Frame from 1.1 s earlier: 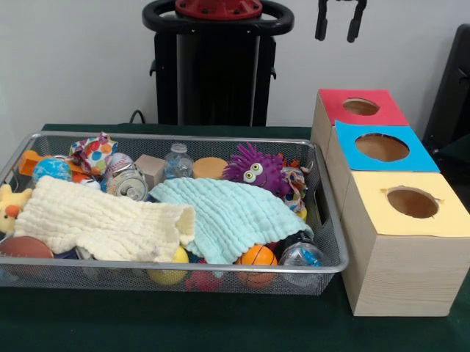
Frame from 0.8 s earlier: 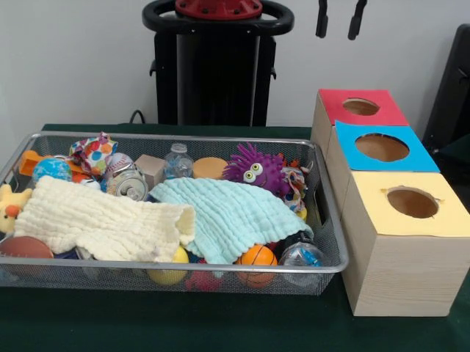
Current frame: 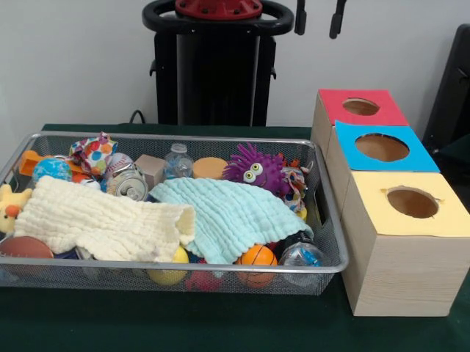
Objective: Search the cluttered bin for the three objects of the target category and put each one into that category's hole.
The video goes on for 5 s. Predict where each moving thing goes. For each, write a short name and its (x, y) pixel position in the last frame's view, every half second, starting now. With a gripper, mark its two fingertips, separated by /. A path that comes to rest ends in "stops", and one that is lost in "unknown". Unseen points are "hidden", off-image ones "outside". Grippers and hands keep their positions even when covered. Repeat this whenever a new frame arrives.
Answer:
gripper: (331, 31)/(306, 31) (317, 34)/(291, 34) (303, 47)/(277, 47) (292, 63)/(266, 63) (271, 77)/(246, 78) (250, 85)/(225, 87) (243, 88)/(216, 91) (230, 90)/(202, 92) (200, 94)/(170, 95) (183, 109)/(150, 110) (170, 128)/(136, 129)

